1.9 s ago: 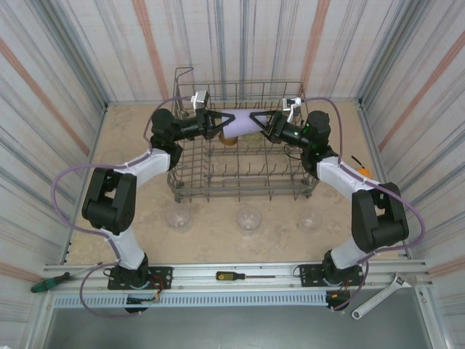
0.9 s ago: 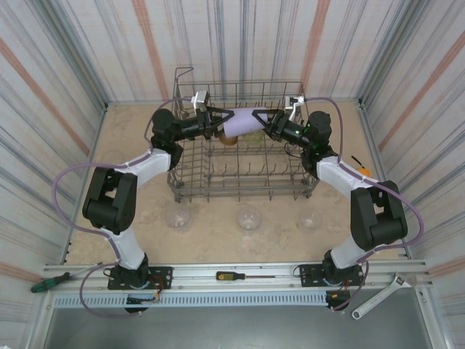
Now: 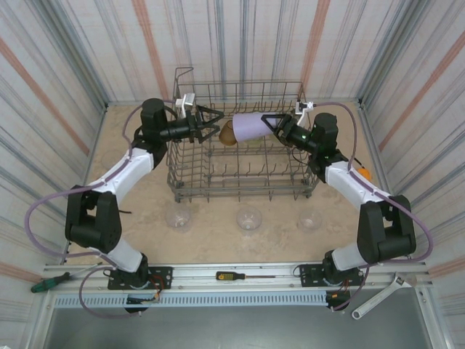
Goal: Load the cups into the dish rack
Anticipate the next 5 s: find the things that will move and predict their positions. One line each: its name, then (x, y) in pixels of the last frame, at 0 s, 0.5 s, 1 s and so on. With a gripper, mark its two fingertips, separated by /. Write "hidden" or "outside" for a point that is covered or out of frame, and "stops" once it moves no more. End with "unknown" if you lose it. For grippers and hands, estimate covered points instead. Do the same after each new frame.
purple cup: (254, 126) (244, 132) (239, 133) (233, 135) (231, 136) (231, 138) (230, 141) (230, 144) (230, 148) stops
robot's left gripper: (219, 128)/(223, 115) (199, 129)/(210, 117) (188, 136)/(199, 124) (171, 140)/(182, 127) (165, 146)/(176, 133) stops
robot's right gripper: (263, 117)/(268, 125) (251, 122)/(263, 126) (241, 126)/(257, 127) (230, 123)/(249, 121) (225, 127)/(243, 123) (224, 128)/(242, 123) (224, 132)/(241, 127) (222, 137)/(239, 133) (221, 140)/(239, 135) (217, 141)/(240, 135) (216, 131)/(242, 127)

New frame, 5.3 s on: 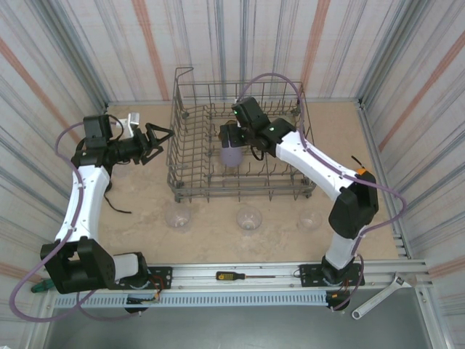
robot's left gripper: (163, 148)/(172, 134) (157, 148)/(169, 133) (158, 147)/(173, 132) (163, 145)/(181, 131) (168, 141)/(186, 127) (168, 140)/(187, 127) (168, 141)/(187, 129) (167, 144)/(186, 133) (164, 143)/(183, 132) (165, 145)/(184, 134) (168, 148)/(185, 137)
robot's right gripper: (223, 135)/(249, 131) (252, 139)/(279, 138) (277, 149)/(302, 152) (284, 157)/(310, 160) (294, 176)/(321, 181) (291, 200)/(317, 206) (291, 208)/(310, 212) (292, 206)/(303, 208) (294, 204)/(297, 205) (294, 205)/(295, 205) (307, 217)/(307, 217)

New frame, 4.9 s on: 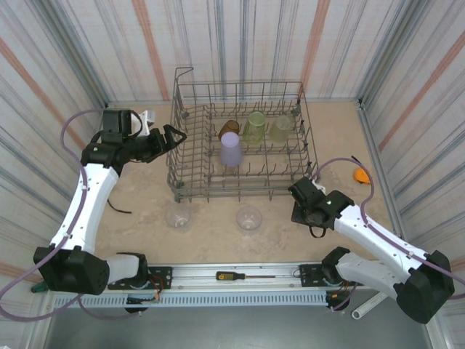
clear plastic cup: hidden hidden hidden hidden hidden (317, 139) (296, 136) (280, 132) (268, 129) (264, 126) (261, 118)
robot's left gripper: (167, 148)/(185, 137) (168, 148)/(185, 137) (168, 147)/(186, 136) (168, 136)/(186, 126) (180, 133)/(197, 124) (188, 127)/(204, 116) (195, 122)/(209, 110) (203, 120)/(216, 107) (212, 122)/(225, 108) (225, 120)/(237, 106) (233, 119)/(244, 104)
robot's right gripper: (303, 215)/(303, 215) (321, 208)/(321, 208) (336, 194)/(336, 194) (344, 168)/(344, 168) (335, 142)/(335, 143) (313, 130)/(314, 130) (294, 127)/(295, 127) (280, 123)/(281, 123) (269, 123)/(269, 123) (269, 120)/(270, 120) (269, 112)/(269, 112)

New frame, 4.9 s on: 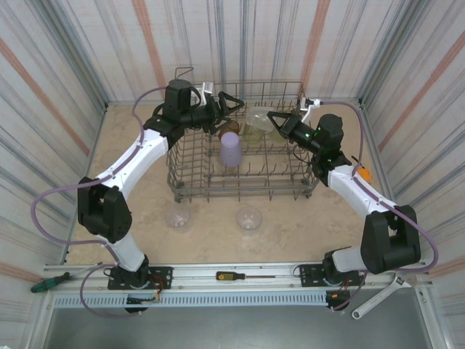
clear plastic cup: (262, 119) (260, 115) (259, 113) (257, 112) (258, 113) (260, 115) (256, 120) (261, 127) (265, 134) (267, 140) (267, 143)
robot's left gripper: (231, 120)/(243, 105) (240, 119)/(251, 102) (248, 116)/(256, 102) (249, 115)/(256, 103) (249, 111)/(255, 100) (252, 115)/(259, 106) (245, 117)/(255, 110) (249, 115)/(262, 113) (255, 127)/(269, 129) (257, 127)/(272, 132) (257, 132)/(271, 138)
robot's right gripper: (269, 114)/(269, 114) (269, 112)/(269, 112) (269, 109)/(269, 109) (266, 110)/(266, 110) (265, 107)/(264, 109) (268, 113)/(271, 120) (278, 128)/(289, 139) (290, 138)/(305, 149) (297, 142)/(313, 154) (301, 144)/(317, 156) (304, 146)/(319, 159)

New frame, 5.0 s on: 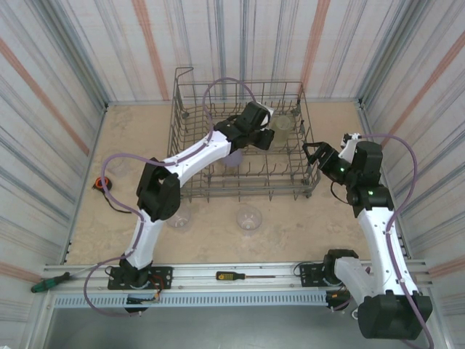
robot's left gripper: (257, 132)/(271, 138) (258, 137)/(271, 142) (256, 139)/(273, 145) (249, 133)/(272, 141) (242, 122)/(268, 128) (229, 136)/(255, 142) (222, 156)/(247, 163) (229, 170)/(255, 179) (243, 179)/(268, 188) (240, 186)/(268, 197) (247, 198)/(270, 207)
robot's right gripper: (304, 146)/(319, 159) (306, 146)/(320, 159) (308, 146)/(322, 159) (309, 147)/(323, 159) (309, 148)/(322, 162) (306, 152)/(318, 167) (298, 159)/(312, 173) (296, 161)/(313, 174) (294, 164)/(312, 174) (291, 165)/(309, 175) (297, 163)/(315, 174)

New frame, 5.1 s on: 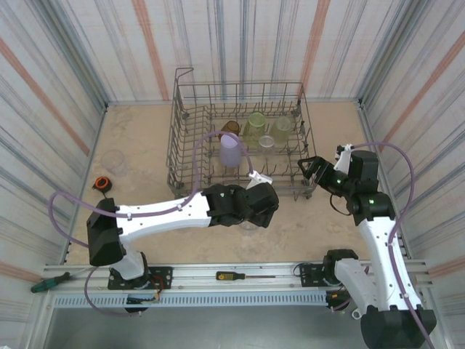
clear plastic cup: (248, 219) (248, 219) (248, 219) (248, 219) (248, 219) hidden hidden hidden hidden (276, 148) (264, 136)
robot's left gripper: (248, 201)/(270, 211) (254, 211)/(271, 218) (256, 219)/(268, 223) (256, 222)/(263, 226) (257, 224)/(258, 224) (259, 225)/(260, 226) (274, 218)/(275, 219) (283, 207)/(284, 208) (289, 184)/(291, 185) (284, 162)/(285, 163) (267, 139)/(269, 140)
robot's right gripper: (299, 162)/(317, 173) (300, 163)/(317, 175) (302, 163)/(319, 175) (302, 164)/(320, 176) (302, 164)/(319, 176) (302, 165)/(319, 176) (302, 165)/(319, 176) (303, 162)/(319, 173) (302, 156)/(319, 168) (298, 148)/(313, 160) (294, 137)/(305, 151)

